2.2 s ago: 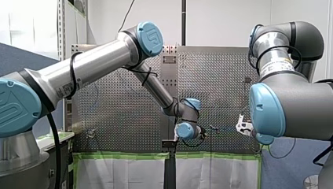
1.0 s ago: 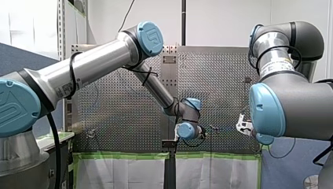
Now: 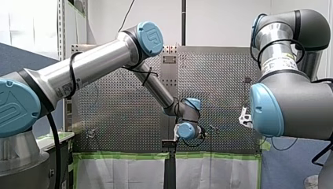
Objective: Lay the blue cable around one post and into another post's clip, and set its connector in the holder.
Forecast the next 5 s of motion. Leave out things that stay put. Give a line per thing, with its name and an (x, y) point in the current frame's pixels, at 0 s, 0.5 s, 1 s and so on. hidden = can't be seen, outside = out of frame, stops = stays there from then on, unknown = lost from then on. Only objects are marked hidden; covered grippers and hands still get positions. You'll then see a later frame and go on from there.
robot's left gripper: (203, 133) (202, 133) (201, 134) (194, 125) (190, 113) (186, 102) (180, 92) (173, 84) (161, 90) (151, 103) (144, 112)
robot's right gripper: (252, 118) (250, 106) (248, 98) stops

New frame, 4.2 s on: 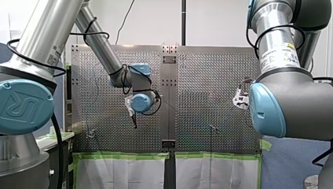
robot's left gripper: (156, 95) (148, 107) (143, 114) (139, 119) (146, 113) stops
robot's right gripper: (246, 98) (245, 98) (245, 98) (245, 98) (245, 98) (245, 98) (245, 92) (245, 83) (246, 81) (247, 75) (247, 77)

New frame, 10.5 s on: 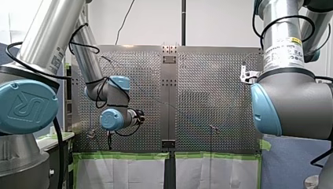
robot's right gripper: (247, 80) (247, 80) (247, 79) (246, 79) (246, 80) (248, 80) (253, 80) (261, 85) (263, 79) (252, 75) (242, 87)

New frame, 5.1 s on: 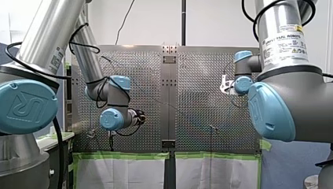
robot's left gripper: (143, 117) (142, 117) (139, 113) (134, 114) (129, 118) (128, 119) (133, 114) stops
robot's right gripper: (241, 90) (228, 93) (207, 96) (194, 101) (182, 101) (192, 102) (190, 108) (185, 107) stops

